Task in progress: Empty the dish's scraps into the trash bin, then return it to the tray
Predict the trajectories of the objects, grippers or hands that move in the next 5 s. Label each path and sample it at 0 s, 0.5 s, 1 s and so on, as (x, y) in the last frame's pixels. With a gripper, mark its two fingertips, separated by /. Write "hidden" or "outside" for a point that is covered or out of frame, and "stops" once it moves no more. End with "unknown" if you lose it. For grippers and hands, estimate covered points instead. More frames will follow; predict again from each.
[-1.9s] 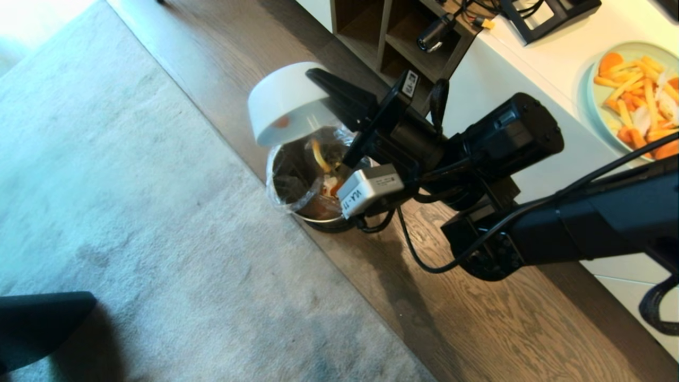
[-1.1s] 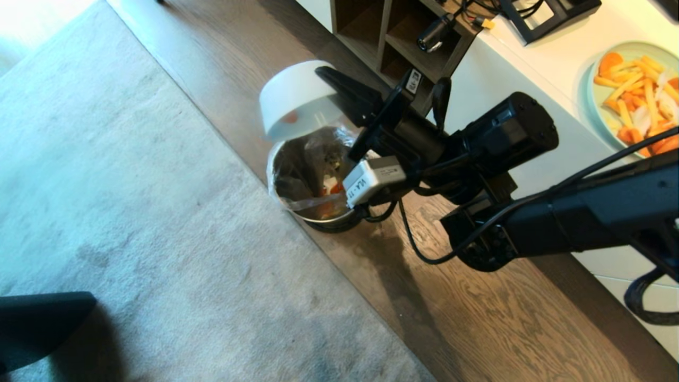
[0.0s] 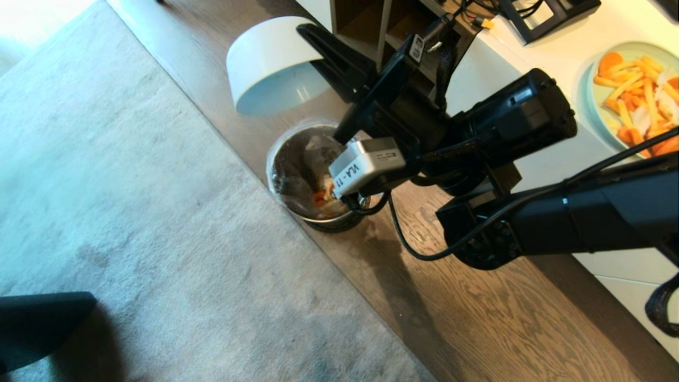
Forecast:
light blue bowl: (280, 67) (281, 74) (318, 63) (389, 88) (465, 118) (510, 191) (548, 280) (578, 320) (607, 352) (635, 381) (649, 381)
orange carrot slice: (321, 196) (333, 188) stops
yellow french fry: (330, 193) (334, 210) stops
robot's right gripper: (292, 32)/(293, 29) (293, 42)/(295, 39) (336, 20)/(338, 18) (418, 66)/(420, 64) (496, 86)/(498, 85) (535, 164)/(537, 163) (567, 260)/(568, 259) (646, 350)/(648, 350) outside outside outside

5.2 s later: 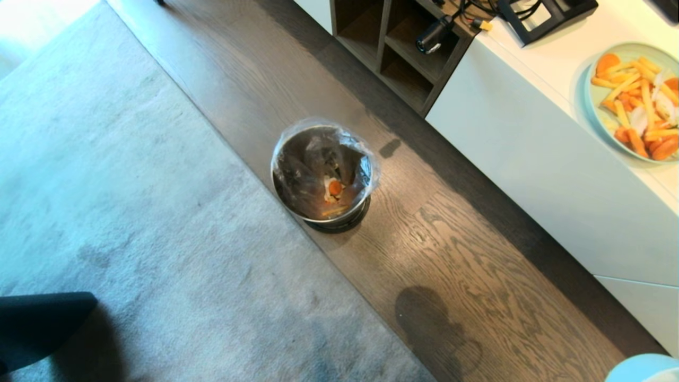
orange carrot slice: (335, 188) (335, 188) (335, 188) (335, 196) (336, 210) (338, 225) (338, 240) (338, 255) hidden hidden hidden

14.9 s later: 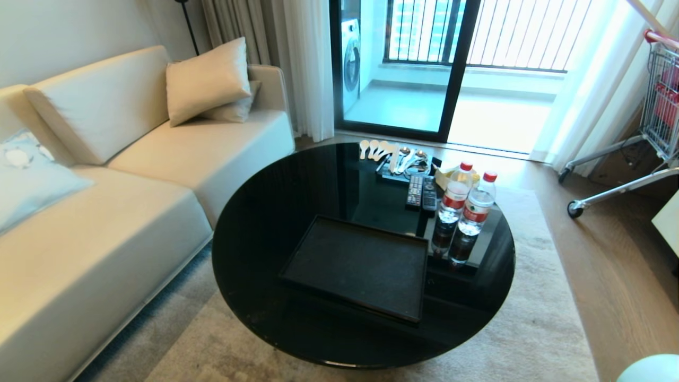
light blue bowl: (663, 381) (623, 313) (583, 245) (508, 208) (449, 237) (400, 262) (393, 273) stops
robot's right gripper: outside outside (631, 237)/(633, 236) (512, 190)/(513, 190) (438, 230)/(439, 230) (421, 264)/(422, 264) (414, 271)/(415, 271) (411, 272)/(412, 273) (405, 270)/(424, 273) (404, 250)/(437, 257) (432, 245)/(476, 250)

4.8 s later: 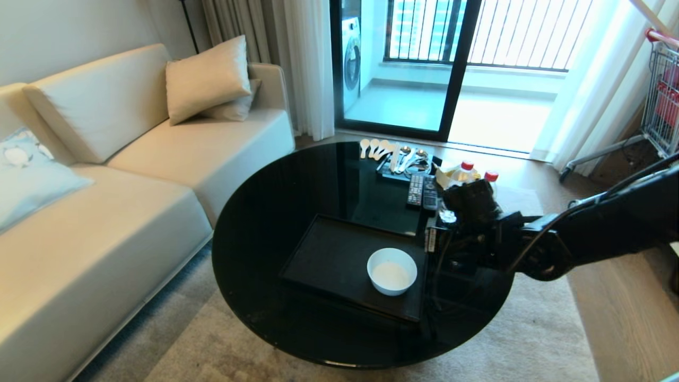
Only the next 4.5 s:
robot's right gripper: (416, 241)/(456, 247) (464, 259)/(516, 261) (556, 295)/(597, 293) (642, 317)/(644, 317) outside outside outside outside outside outside

